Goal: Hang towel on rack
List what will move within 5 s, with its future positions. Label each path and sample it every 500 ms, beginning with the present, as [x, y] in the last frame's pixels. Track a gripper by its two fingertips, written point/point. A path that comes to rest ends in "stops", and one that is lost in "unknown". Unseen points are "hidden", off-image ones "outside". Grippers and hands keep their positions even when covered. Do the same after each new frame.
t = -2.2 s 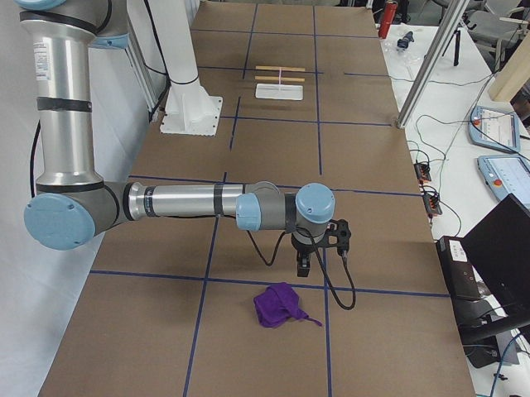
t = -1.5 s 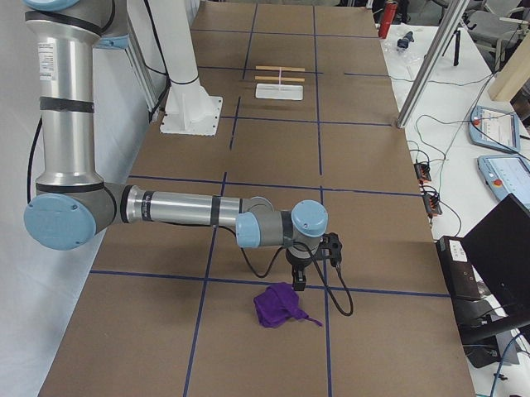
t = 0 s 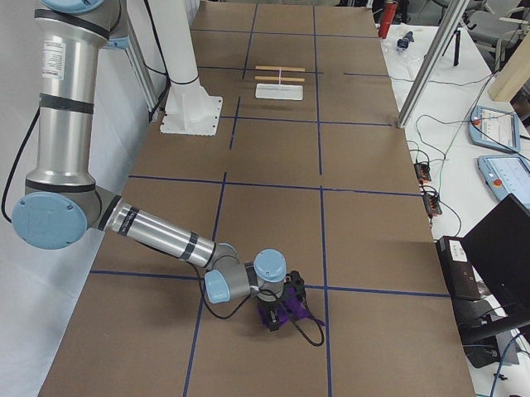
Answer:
purple towel: [282, 306] [285, 303] [308, 263] [334, 218] [351, 146] [329, 98] [311, 79] [297, 68] [283, 57] stops
robot's left gripper: outside outside outside outside outside [327, 0]/[326, 4] [324, 23]/[325, 20] [316, 41]/[322, 31] [305, 54]/[313, 41] [298, 60]/[307, 49] [295, 62]/[303, 51]
robot's right gripper: [264, 300]/[271, 325] [269, 301]/[274, 317] [285, 290]/[286, 294] [318, 226]/[320, 229] [341, 152]/[343, 154] [321, 105]/[323, 107] [285, 82]/[287, 83] [276, 70]/[278, 72] stops

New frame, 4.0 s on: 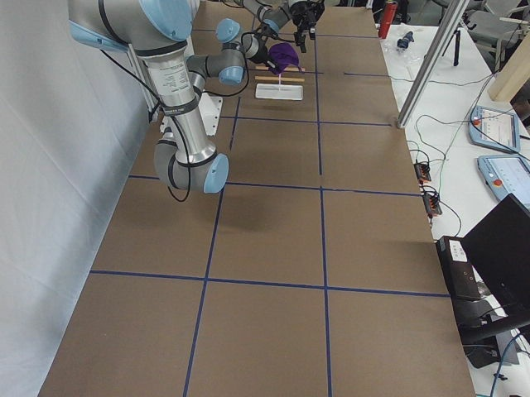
purple towel: [283, 57] [283, 57] [283, 56] [284, 55] [284, 56] [287, 66] [290, 77] [291, 85] [279, 80] [290, 76] [278, 71]
robot's left gripper: [305, 54]/[313, 41] [298, 60]/[307, 49] [295, 62]/[303, 51] [296, 62]/[301, 55] [296, 63]/[299, 58] [296, 61]/[296, 61] [295, 60]/[295, 60] [295, 59]/[295, 59] [296, 53]/[296, 53] [295, 49]/[295, 48] [289, 43]/[289, 43]
robot's right gripper: [276, 67]/[278, 68] [276, 66]/[278, 68] [276, 66]/[278, 68] [277, 65]/[279, 67] [277, 64]/[279, 66] [277, 65]/[279, 66] [275, 62]/[280, 67] [270, 58]/[282, 70] [282, 72]/[294, 83] [310, 105]/[321, 120] [323, 149]/[335, 167]

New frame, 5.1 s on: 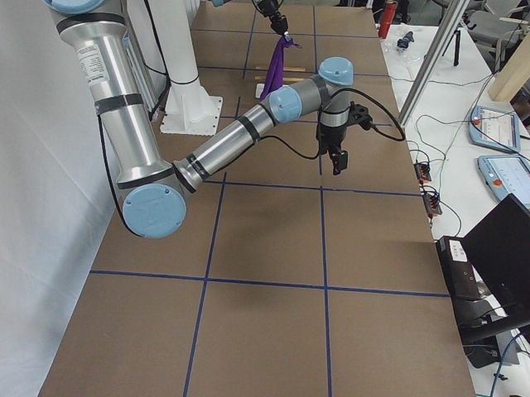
purple towel: [275, 70] [281, 72] [282, 72] [282, 78] stops
robot's left gripper: [289, 43]/[289, 43] [291, 41]/[292, 41] [294, 44]/[294, 44] [293, 49]/[296, 52] [295, 42]/[299, 53] [311, 25]/[310, 38] [320, 8]/[316, 21] outside/[313, 4] outside outside outside
robot's right gripper: [323, 155]/[336, 173] [323, 168]/[335, 188] [323, 173]/[335, 193] [323, 175]/[334, 195] [318, 182]/[329, 203] [318, 195]/[327, 217] [318, 203]/[323, 228] [319, 208]/[321, 235] [319, 214]/[320, 241] [316, 220]/[316, 248] [313, 235]/[314, 264]

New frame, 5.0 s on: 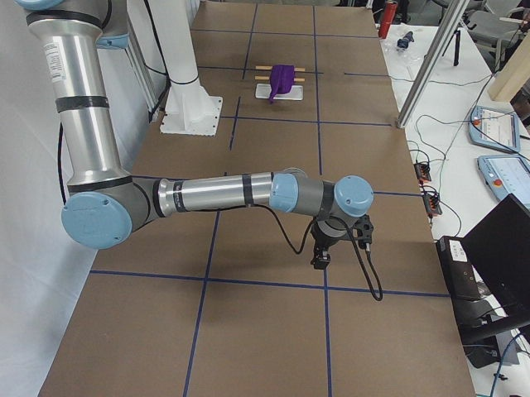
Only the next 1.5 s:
robot's right gripper: [313, 234]/[314, 263] [304, 257]/[306, 288] [298, 264]/[299, 295] [297, 264]/[298, 295]

